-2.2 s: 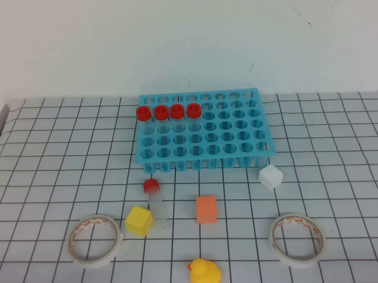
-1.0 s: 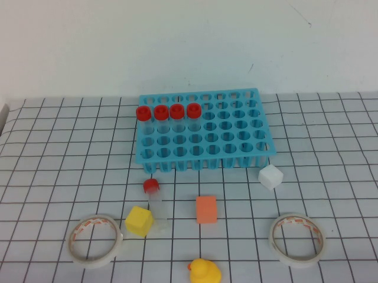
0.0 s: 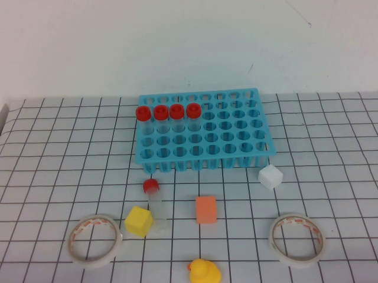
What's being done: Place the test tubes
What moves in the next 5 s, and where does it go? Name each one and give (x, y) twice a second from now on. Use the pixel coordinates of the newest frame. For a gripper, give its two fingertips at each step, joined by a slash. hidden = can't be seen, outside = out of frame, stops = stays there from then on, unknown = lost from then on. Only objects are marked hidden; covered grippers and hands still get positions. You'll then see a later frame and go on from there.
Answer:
clear test tube with red cap: (155, 205) (155, 205) (155, 205) (155, 205) (155, 205) (155, 205) (157, 209) (159, 215) (168, 215) (201, 187) (207, 149)
left gripper: outside (17, 275)/(22, 275) outside (58, 180)/(80, 182) (94, 197)/(119, 200) (131, 214)/(159, 218) (145, 223)/(171, 228) (145, 228)/(164, 233) (153, 228)/(169, 235) (186, 205)/(210, 214) (198, 167)/(224, 174)

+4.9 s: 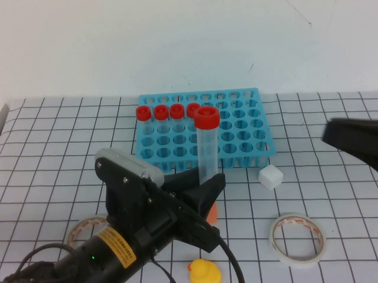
clear test tube with red cap: (207, 151) (206, 142) (206, 141) (206, 140) (206, 139) (218, 126) (231, 113) (231, 113) (237, 107) (253, 93) (260, 82)
left gripper: (198, 169)/(224, 176) (198, 160)/(225, 166) (198, 160)/(225, 166) (198, 159)/(224, 165) (197, 158)/(224, 165) (147, 189)/(165, 197) (97, 220)/(106, 229) outside outside outside outside
right gripper: (324, 135)/(331, 124) (211, 124)/(229, 103) (202, 121)/(217, 103) (192, 118)/(205, 104) (182, 116)/(193, 104) (194, 106)/(206, 95) (207, 96)/(220, 85) (206, 96)/(219, 85) (214, 88)/(227, 79) (235, 71)/(248, 62) (246, 58)/(260, 51)

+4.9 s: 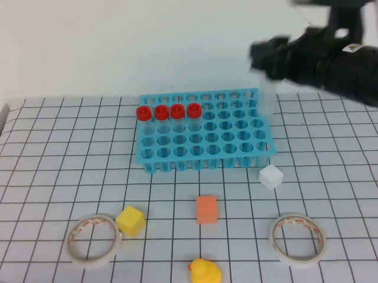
clear test tube with red cap: (266, 81) (239, 84) (227, 93) (215, 102) (211, 106) (211, 106) (211, 107) (212, 109) (212, 114) (211, 121) (210, 123)
right gripper: (252, 57)/(265, 48) (224, 65)/(240, 60) (213, 77)/(230, 74) (201, 89)/(219, 88) (197, 94)/(215, 94) (197, 94)/(216, 94) (198, 94)/(217, 94) (198, 96)/(217, 96) (204, 94)/(225, 95) (231, 64)/(263, 68) (306, 66)/(324, 59)

